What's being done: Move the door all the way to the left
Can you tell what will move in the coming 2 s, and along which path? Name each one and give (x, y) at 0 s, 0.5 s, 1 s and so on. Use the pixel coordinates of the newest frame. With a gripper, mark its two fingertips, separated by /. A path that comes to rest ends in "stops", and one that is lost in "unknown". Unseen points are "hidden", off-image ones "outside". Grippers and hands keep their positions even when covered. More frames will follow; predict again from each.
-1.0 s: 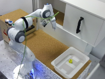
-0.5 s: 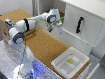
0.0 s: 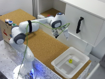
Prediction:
gripper: (67, 37)/(65, 33) (67, 36)/(65, 32) (70, 34)/(66, 30) (73, 34)/(68, 31) (76, 34)/(70, 31)

